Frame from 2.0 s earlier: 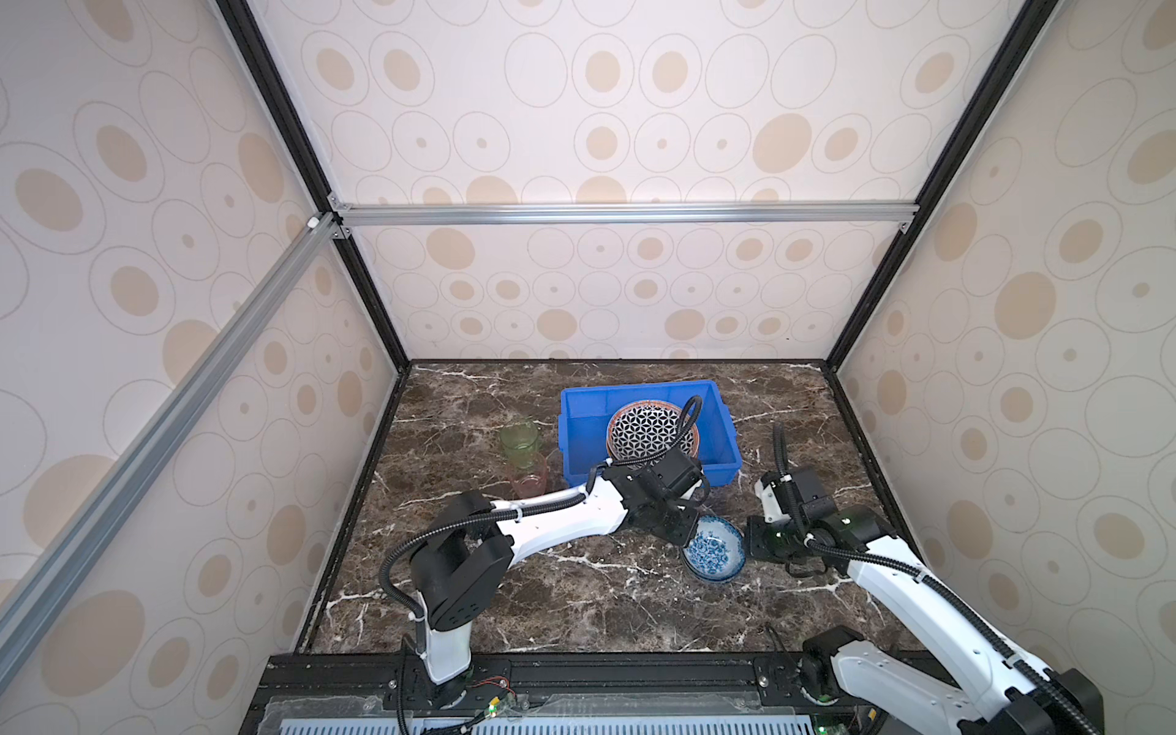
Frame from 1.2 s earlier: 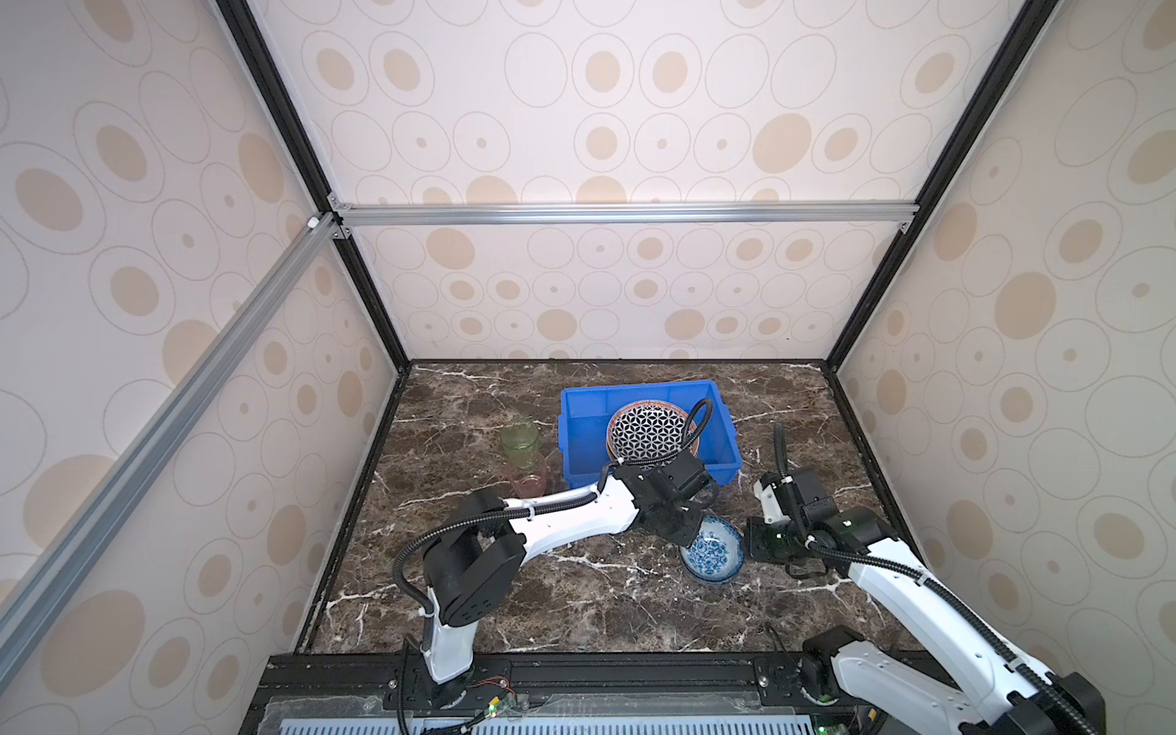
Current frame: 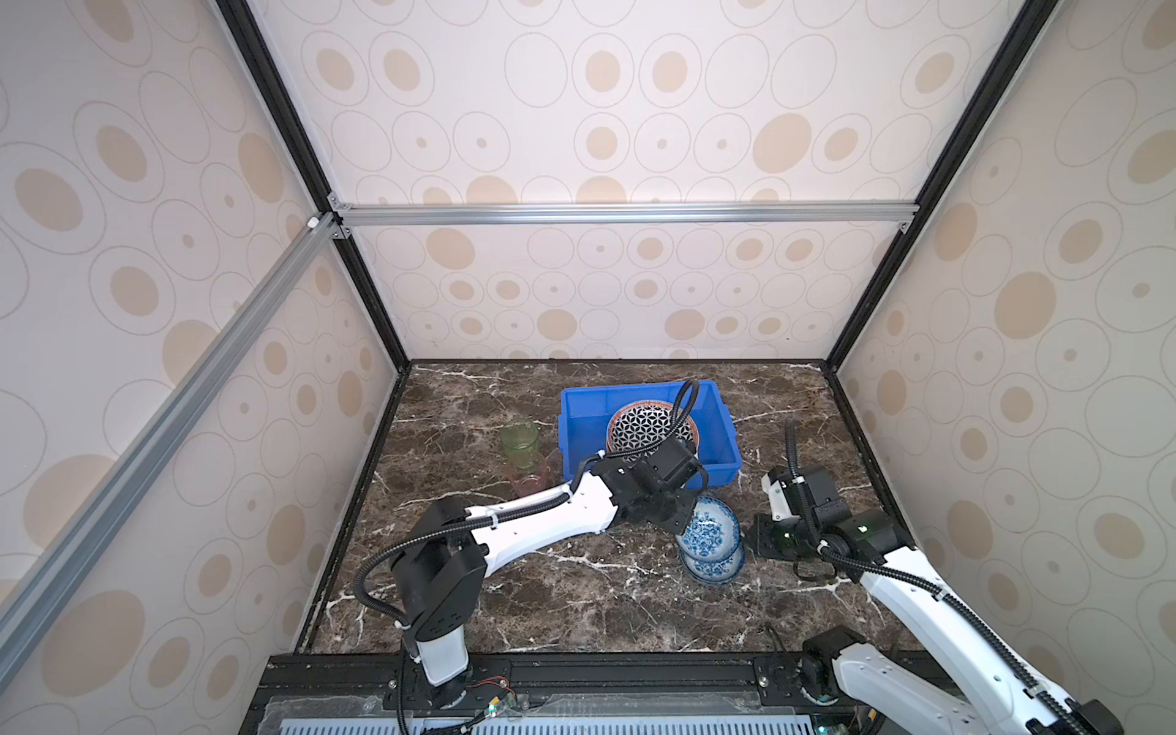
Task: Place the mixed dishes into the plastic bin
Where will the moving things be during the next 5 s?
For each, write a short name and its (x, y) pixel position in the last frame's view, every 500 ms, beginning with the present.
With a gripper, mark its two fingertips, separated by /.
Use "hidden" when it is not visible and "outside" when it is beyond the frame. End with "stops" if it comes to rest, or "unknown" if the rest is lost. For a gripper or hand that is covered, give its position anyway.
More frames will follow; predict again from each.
blue floral bowl: (707, 531) (685, 502) (663, 472) (656, 448) (653, 431) stops
robot's left gripper: (679, 510)/(679, 510) (662, 487)/(663, 487) (635, 460)/(636, 460) (628, 434)/(628, 435) (623, 423)/(624, 423) stops

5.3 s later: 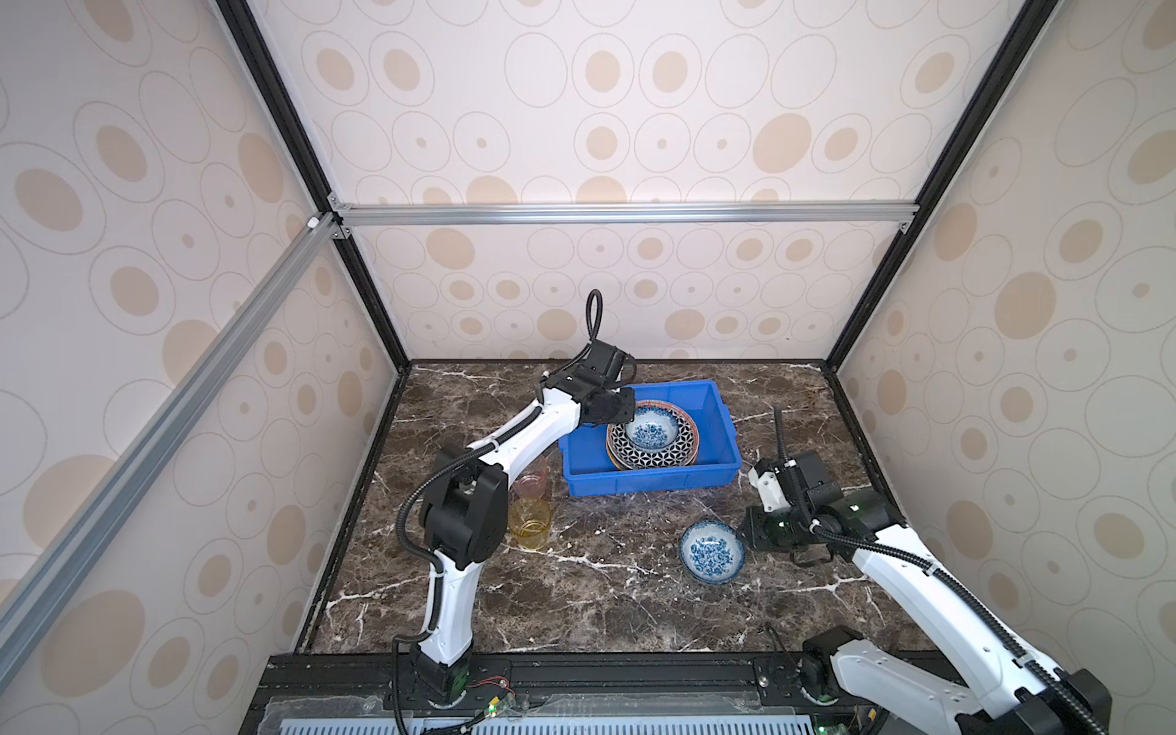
robot's left gripper: (619, 410)/(629, 410) (609, 419)/(619, 419) (618, 433)/(629, 435) (625, 453)/(636, 455) (639, 471)/(649, 474) (646, 482)/(657, 485) (651, 500)/(662, 504) (659, 515)/(670, 519) (669, 525)/(680, 530) (677, 529)/(688, 535) (679, 534)/(689, 540)

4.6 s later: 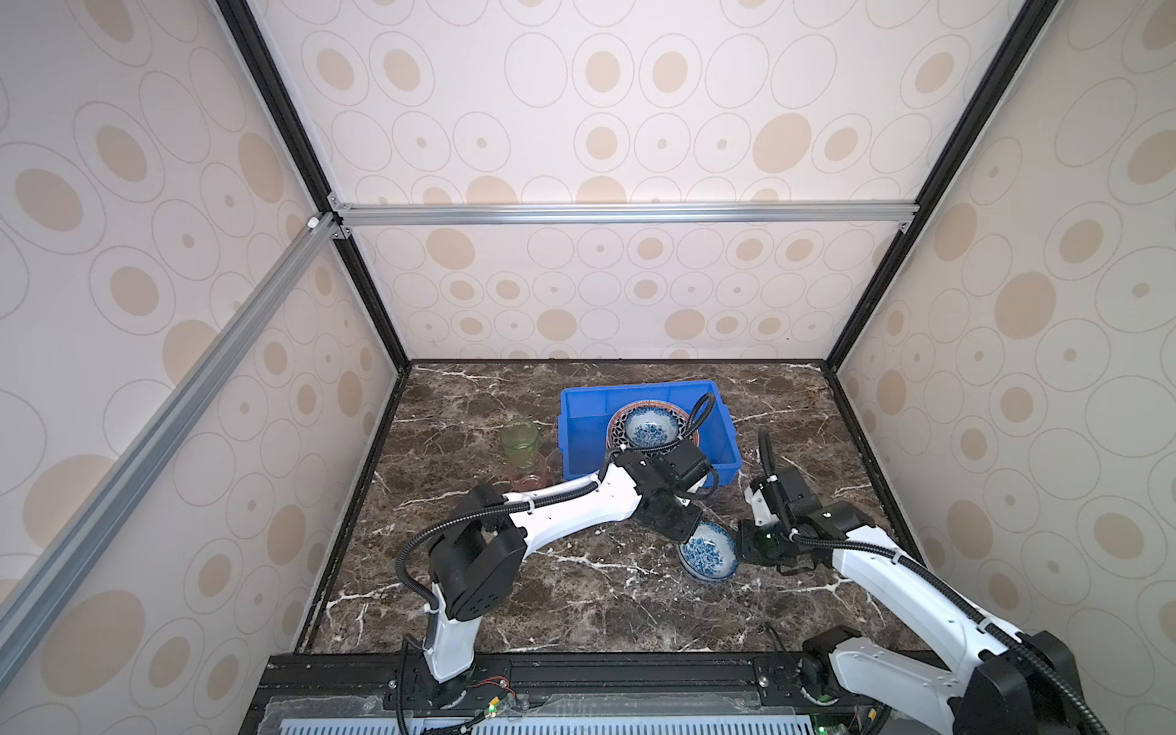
blue floral bowl: (709, 551) (709, 551) (709, 550) (709, 549) (707, 549) (707, 549) (707, 535) (697, 519) (686, 495) (668, 459) (658, 437)
robot's left gripper: (678, 530)/(689, 535) (680, 534)/(690, 539) (680, 539)/(687, 543) (682, 534)/(685, 536) (683, 533)/(684, 533) (683, 530)/(684, 531) (683, 515)/(684, 516) (676, 506)/(677, 506) (656, 476)/(657, 476) (641, 448)/(642, 448) (626, 424)/(627, 424)

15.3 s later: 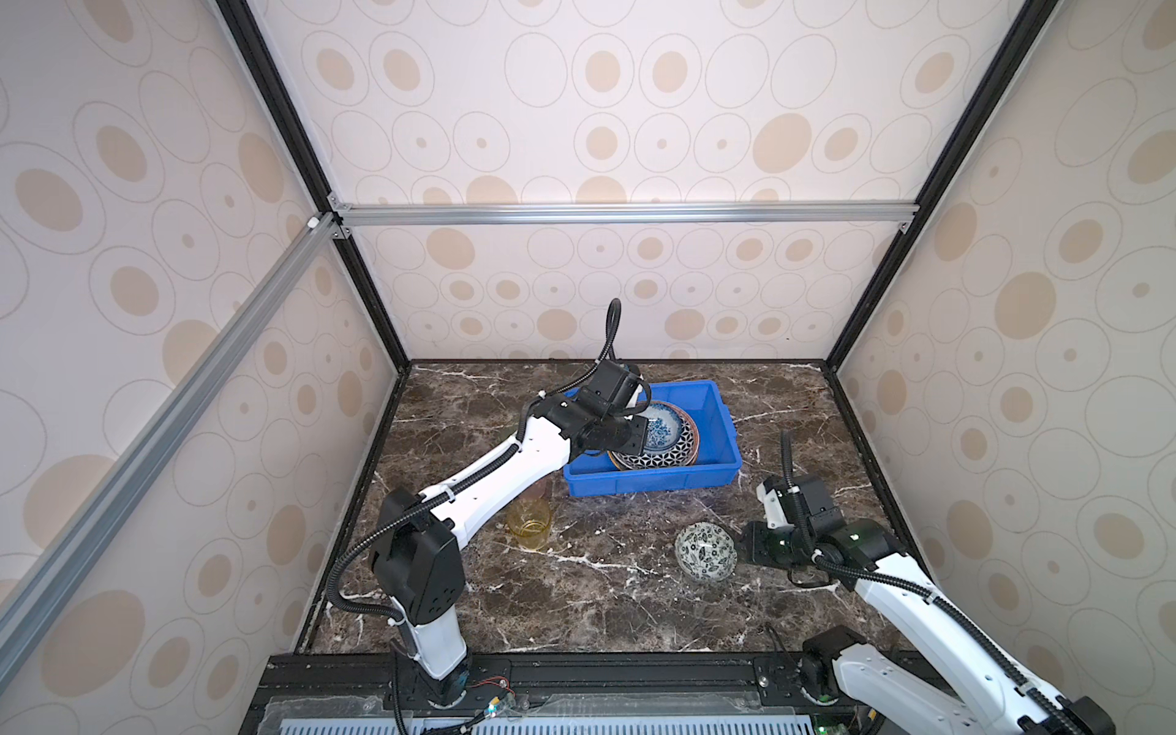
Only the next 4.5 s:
robot's left gripper: (634, 436)/(644, 438) (634, 448)/(644, 450) (636, 458)/(644, 460) (634, 471)/(642, 474) (635, 482)/(642, 484) stops

